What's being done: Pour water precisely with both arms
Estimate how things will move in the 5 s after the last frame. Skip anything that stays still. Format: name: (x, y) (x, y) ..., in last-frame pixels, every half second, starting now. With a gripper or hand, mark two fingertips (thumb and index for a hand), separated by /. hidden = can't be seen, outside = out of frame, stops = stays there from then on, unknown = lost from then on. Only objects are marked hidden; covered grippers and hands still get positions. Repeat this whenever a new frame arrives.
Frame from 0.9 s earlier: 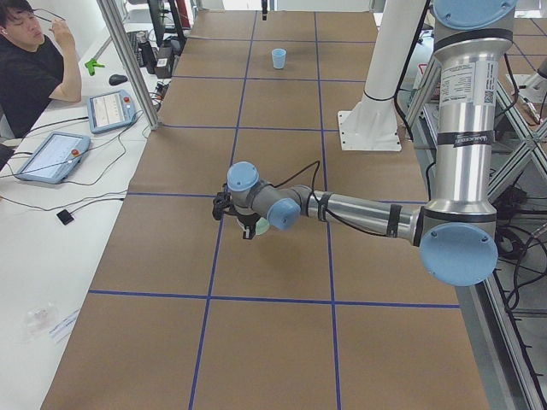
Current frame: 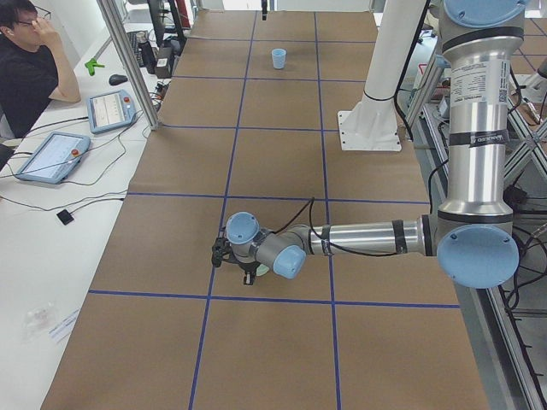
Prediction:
human hand: (35, 31)/(32, 22) (39, 33)/(38, 24) (43, 34)/(44, 25) (41, 36)/(45, 24) (40, 37)/(43, 21) (39, 38)/(42, 18) (39, 38)/(42, 18) (39, 39)/(42, 18) (41, 40)/(43, 17) (42, 42)/(46, 18) (44, 42)/(50, 18)
robot's left gripper: (253, 274)/(253, 273) (250, 284)/(253, 270) (232, 276)/(238, 250) (193, 253)/(203, 227) (175, 274)/(187, 244) (197, 314)/(210, 282) (198, 301)/(212, 271) (208, 290)/(219, 261) (217, 297)/(227, 267) stops
robot's right gripper: (266, 21)/(265, 13) (266, 21)/(265, 13) (266, 21)/(265, 13) (267, 20)/(266, 12) (268, 17)/(267, 10) (271, 13)/(273, 7) (274, 11)/(276, 6) (274, 11)/(276, 5) (273, 11)/(276, 5) (276, 9)/(278, 2) (279, 6)/outside

